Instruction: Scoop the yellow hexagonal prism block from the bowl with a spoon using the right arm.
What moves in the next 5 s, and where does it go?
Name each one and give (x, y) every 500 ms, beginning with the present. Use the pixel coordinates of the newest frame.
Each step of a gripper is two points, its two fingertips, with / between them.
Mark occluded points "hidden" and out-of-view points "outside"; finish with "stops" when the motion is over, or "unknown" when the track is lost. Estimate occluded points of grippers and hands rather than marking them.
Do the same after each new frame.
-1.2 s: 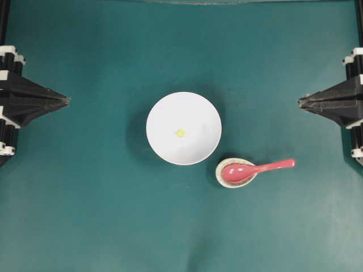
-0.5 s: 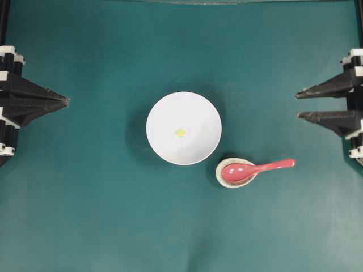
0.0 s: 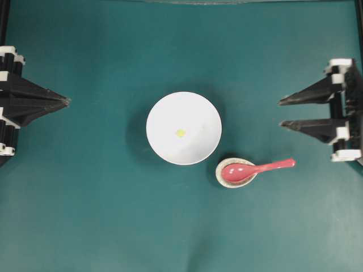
red spoon: (255, 169) (255, 169) (255, 169) (255, 169) (255, 169) (255, 169) (253, 170) (248, 155) (238, 130) (223, 120) (214, 123)
robot's right gripper: (286, 132)/(283, 94) (262, 158)/(258, 124) (261, 177)/(257, 146) (261, 178)/(258, 148) (262, 181)/(259, 152) (262, 179)/(260, 155) (261, 177)/(259, 157) (260, 172)/(257, 151) (244, 132)/(247, 113) (228, 127)/(233, 109) (215, 129)/(220, 112)

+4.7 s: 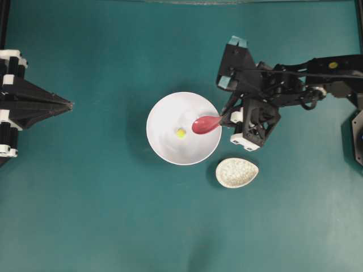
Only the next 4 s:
red spoon: (217, 121) (212, 125) (200, 125) (185, 129) (182, 125) (178, 121) (187, 115) (199, 108) (210, 101)
yellow hexagonal prism block: (180, 133) (180, 133) (175, 134) (159, 133) (155, 130) (152, 126) (161, 119) (173, 112) (185, 104)
robot's right gripper: (221, 128)/(226, 110) (214, 131)/(219, 113) (203, 131)/(208, 114) (184, 132)/(188, 114) (177, 127)/(182, 108) (177, 126)/(182, 107) (187, 112)/(192, 91) (223, 110)/(224, 87) (222, 111)/(224, 87)

